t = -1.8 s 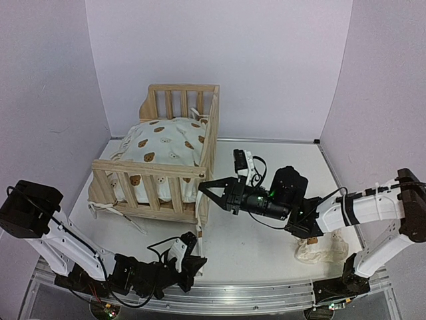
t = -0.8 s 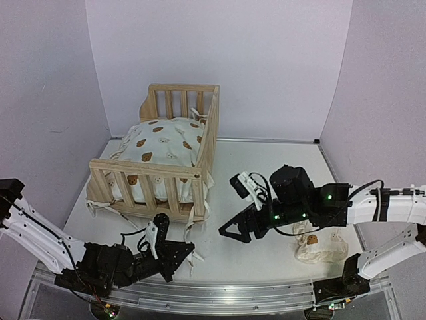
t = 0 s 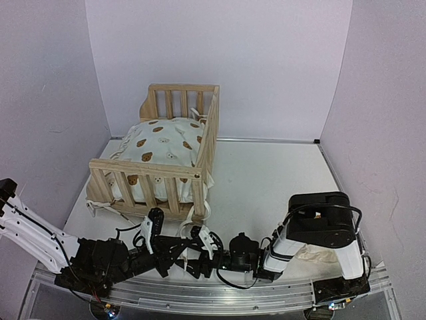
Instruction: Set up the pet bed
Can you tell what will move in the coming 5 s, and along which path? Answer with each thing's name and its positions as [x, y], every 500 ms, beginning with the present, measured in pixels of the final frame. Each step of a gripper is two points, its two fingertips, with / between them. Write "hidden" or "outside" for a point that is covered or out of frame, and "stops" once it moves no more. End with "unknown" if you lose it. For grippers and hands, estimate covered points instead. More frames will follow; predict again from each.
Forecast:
robot's left gripper: [188, 240]/[188, 240] [186, 240]/[186, 241] [185, 241]/[185, 241] [196, 256]/[196, 256] [186, 265]/[202, 275] [185, 221]/[196, 225] [195, 216]/[202, 221] [197, 218]/[200, 221] [205, 210]/[210, 216] [206, 216]/[207, 217] [211, 213]/[211, 213]
robot's right gripper: [176, 261]/[185, 243] [169, 244]/[176, 235] [197, 246]/[197, 246] [218, 227]/[218, 227] [212, 227]/[212, 227] [211, 228]/[211, 228] [211, 230]/[211, 230] [211, 228]/[211, 228] [212, 229]/[212, 229] [213, 228]/[213, 228] [212, 218]/[212, 218]

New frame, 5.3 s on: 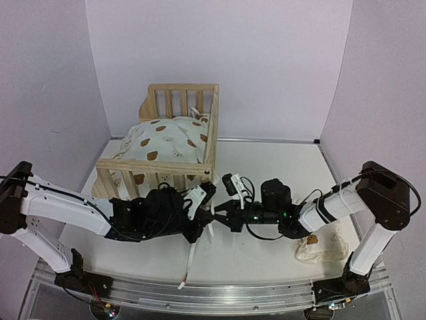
robot's left gripper: [213, 218]/[213, 218] [199, 214]/[210, 223] [196, 199]/[199, 205] [199, 209]/[200, 217] [202, 206]/[203, 213] [204, 210]/[204, 210] [202, 195]/[202, 195] [207, 195]/[207, 195] [210, 198]/[210, 198] [208, 197]/[209, 197] [197, 209]/[197, 209]
robot's right gripper: [208, 213]/[208, 213] [205, 214]/[205, 214] [204, 213]/[204, 213] [204, 214]/[204, 213] [204, 212]/[205, 212] [207, 214]/[208, 213] [224, 208]/[229, 196] [218, 226]/[226, 208] [215, 210]/[222, 193] [208, 230]/[221, 220] [212, 224]/[212, 224]

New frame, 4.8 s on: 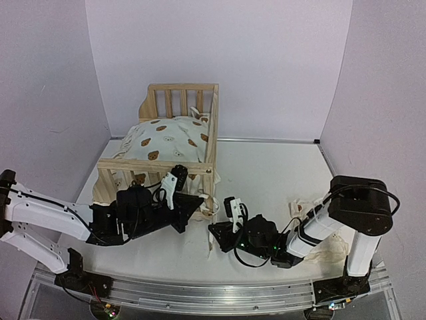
wooden slatted pet bed frame: [161, 153] [161, 153] [160, 153] [159, 153] [159, 153] [159, 153] [159, 153] [172, 157] [189, 158] [198, 158] [198, 158]
large bear-print ruffled cushion with ties: [163, 159] [163, 159] [162, 159] [162, 159] [162, 159] [162, 159] [162, 159] [167, 164] [177, 170] [186, 172] [186, 172]
robot's left gripper: [202, 200]/[202, 200] [171, 217]/[171, 217] [155, 219]/[155, 219] [155, 221]/[155, 221] [176, 231]/[202, 236] [153, 97]/[179, 97] [109, 126]/[134, 123] [107, 137]/[128, 134] [112, 138]/[134, 135] [112, 123]/[133, 116] [113, 93]/[134, 92]
robot's right gripper: [210, 226]/[213, 225] [219, 226]/[219, 226] [243, 209]/[243, 209] [247, 202]/[247, 202] [274, 189]/[297, 187] [236, 176]/[258, 176] [200, 132]/[226, 131] [213, 136]/[219, 136] [237, 123]/[241, 121] [249, 107]/[268, 94] [260, 103]/[282, 119]

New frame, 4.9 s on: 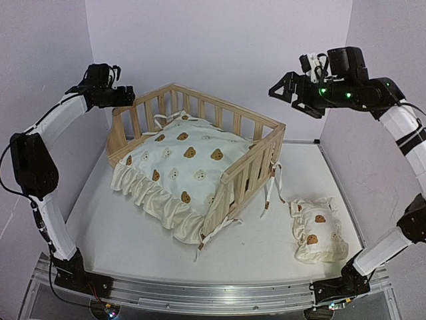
wooden slatted pet bed frame: [198, 158] [198, 158] [203, 154] [221, 157] [226, 158] stops
large bear-print ruffled cushion with ties: [186, 172] [186, 172] [201, 173] [228, 172] [235, 172] stops
robot's left gripper: [113, 99]/[134, 97] [124, 106]/[141, 108] [126, 124]/[137, 122] [148, 157]/[157, 153] [130, 148]/[144, 143] [119, 167]/[134, 161] [128, 188]/[139, 183] [123, 179]/[133, 176] [121, 179]/[132, 175] [117, 177]/[129, 174] [118, 179]/[131, 176]
robot's right gripper: [269, 94]/[292, 106] [251, 140]/[275, 153] [273, 134]/[282, 137] [272, 111]/[288, 110] [288, 99]/[311, 95] [216, 175]/[238, 163] [185, 243]/[197, 240] [184, 234]/[197, 233] [180, 233]/[191, 232] [187, 238]/[188, 238] [185, 236]/[185, 236]

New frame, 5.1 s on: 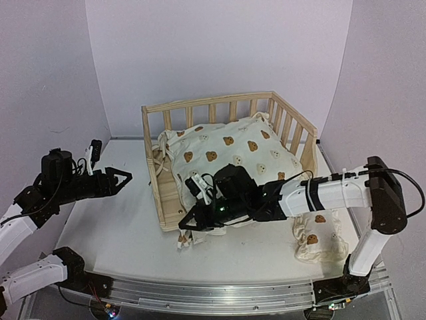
robot's left gripper: [118, 179]/[131, 176] [119, 180]/[132, 177] [119, 180]/[132, 177] [119, 180]/[132, 177] [119, 180]/[132, 177] [119, 180]/[132, 177] [119, 180]/[132, 178] [116, 178]/[131, 176] [127, 174]/[136, 174] [124, 163]/[132, 165] [140, 167]/[144, 170]
robot's right gripper: [180, 227]/[180, 227] [168, 243]/[178, 242] [191, 267]/[201, 260] [180, 259]/[190, 255] [182, 255]/[193, 250] [183, 256]/[193, 251] [185, 256]/[193, 252] [181, 253]/[182, 253] [176, 190]/[176, 191] [173, 167]/[173, 167] [159, 159]/[160, 159]

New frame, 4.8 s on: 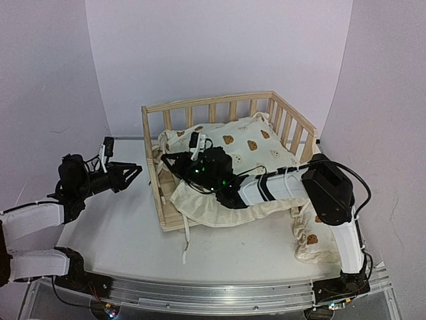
robot's left gripper: [136, 165]/[141, 168] [144, 172]/[149, 176] [145, 179]/[151, 187] [150, 175]/[155, 181] [142, 171]/[142, 171] [142, 184]/[142, 184] [140, 184]/[145, 185] [138, 181]/[143, 182] [135, 180]/[141, 182] [135, 181]/[143, 182] [142, 172]/[148, 176]
robot's right gripper: [164, 157]/[164, 158] [155, 174]/[155, 174] [151, 172]/[152, 172] [151, 172]/[151, 172] [159, 183]/[165, 189] [163, 190]/[178, 192] [171, 177]/[182, 187] [179, 167]/[188, 180] [190, 173]/[190, 174] [180, 174]/[180, 174] [174, 179]/[175, 180]

